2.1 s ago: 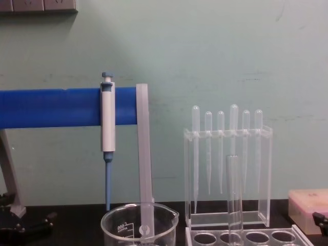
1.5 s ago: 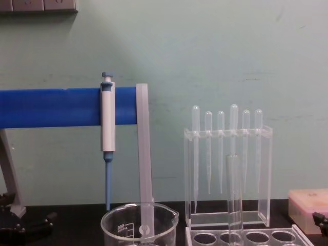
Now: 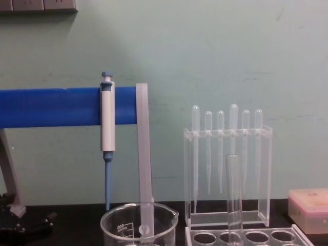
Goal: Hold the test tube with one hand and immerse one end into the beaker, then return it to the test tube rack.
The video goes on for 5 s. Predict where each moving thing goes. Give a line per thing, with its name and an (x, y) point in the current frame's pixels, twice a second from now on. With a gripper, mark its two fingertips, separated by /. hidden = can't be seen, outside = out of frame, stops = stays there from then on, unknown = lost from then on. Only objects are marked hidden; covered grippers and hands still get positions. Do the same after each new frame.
glass test tube: (235, 222) (235, 222) (235, 222) (236, 222) (237, 222) (238, 220) (241, 213) (242, 188) (242, 165) (241, 151) (241, 151)
robot's right gripper: outside (299, 211)/outside (234, 186)/(269, 177) (208, 178)/(241, 173) (209, 180)/(229, 177) (216, 172)/(222, 171) (218, 164)/(223, 163) (214, 140)/(220, 138) (212, 105)/(218, 103) (213, 100)/(219, 99) (213, 101)/(219, 99)

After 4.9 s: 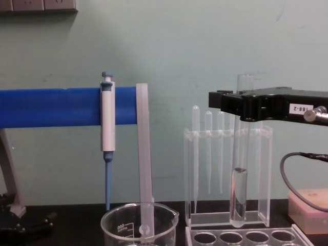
glass test tube: (241, 151) (241, 151) (241, 151) (227, 134) (171, 116) (160, 142) (149, 167) (141, 189) (141, 203) (142, 210) (141, 212)
robot's right gripper: (213, 100)/(219, 99) (213, 101)/(218, 99) (213, 101)/(219, 99) (197, 82)/(203, 81) (140, 68)/(146, 67) (117, 90)/(123, 88) (114, 121)/(120, 118) (112, 142)/(118, 139) (114, 158)/(120, 155) (113, 168)/(119, 165) (113, 168)/(119, 165)

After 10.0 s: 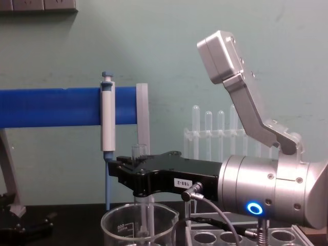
glass test tube: (141, 211) (141, 211) (141, 211) (141, 211) (141, 211) (141, 211) (141, 211) (141, 211) (141, 211) (141, 210) (142, 187)
robot's right gripper: (114, 167)/(119, 164) (114, 167)/(119, 164) (114, 167)/(119, 164) (114, 167)/(119, 164) (114, 167)/(119, 164) (114, 167)/(119, 164) (114, 167)/(119, 164) (114, 167)/(119, 164) (114, 167)/(119, 164) (114, 167)/(120, 164) (114, 142)/(120, 139)

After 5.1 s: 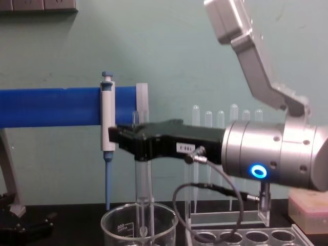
glass test tube: (142, 182) (149, 141) (177, 116) (207, 125) (234, 149) (236, 169) (236, 180) (236, 191) (236, 200) (237, 207) (239, 213)
robot's right gripper: (114, 134)/(120, 131) (123, 91)/(129, 89) (150, 60)/(155, 59) (191, 75)/(196, 73) (205, 102)/(210, 99) (207, 121)/(213, 118) (207, 133)/(213, 130) (208, 145)/(213, 142) (207, 154)/(213, 151) (208, 163)/(214, 160) (213, 171)/(219, 168)

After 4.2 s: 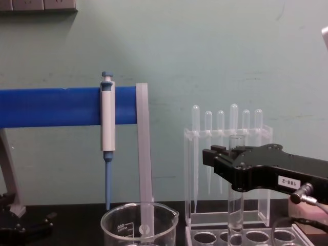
glass test tube: (236, 203) (238, 209) (240, 216) (242, 222) stops
robot's right gripper: (207, 157)/(213, 154) (211, 167)/(216, 164) (213, 172)/(219, 169) (209, 176)/(221, 169) (211, 145)/(240, 131) (246, 115)/(285, 99) (320, 133)/outside (313, 202)/outside (315, 210)/outside (313, 204)/outside (314, 204)/outside

